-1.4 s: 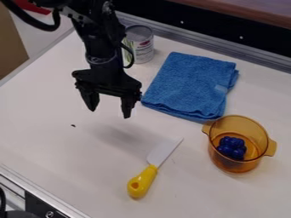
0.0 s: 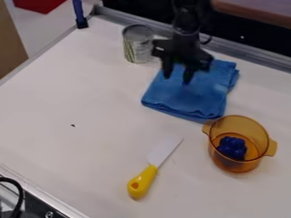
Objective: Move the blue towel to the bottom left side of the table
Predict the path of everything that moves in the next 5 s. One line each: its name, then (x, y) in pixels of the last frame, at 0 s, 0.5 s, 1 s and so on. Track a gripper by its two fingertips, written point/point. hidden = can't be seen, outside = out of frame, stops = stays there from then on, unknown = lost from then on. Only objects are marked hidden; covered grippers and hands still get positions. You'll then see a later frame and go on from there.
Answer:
blue towel: (191, 86) (191, 86) (191, 86) (189, 87) (188, 89) (172, 91) (156, 93) (137, 96) (106, 117) (88, 138) (83, 145)
black robot gripper: (166, 77)/(186, 83) (177, 87)/(187, 90) (183, 93)/(188, 95) (183, 92)/(188, 95) (182, 91)/(188, 95) (165, 94)/(170, 97) (147, 96)/(152, 100) (127, 101)/(132, 105) (100, 119)/(106, 123) (83, 140)/(89, 145) (77, 147)/(83, 152)

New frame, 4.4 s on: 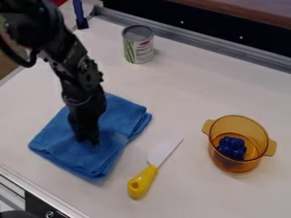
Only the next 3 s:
blue towel: (90, 135) (83, 145) stops
black robot gripper: (85, 137)/(91, 142) (77, 148)/(83, 153) (78, 144)/(85, 149) (72, 114)/(88, 128) (67, 94)/(86, 112) (64, 86)/(85, 105) (90, 87)/(113, 108)

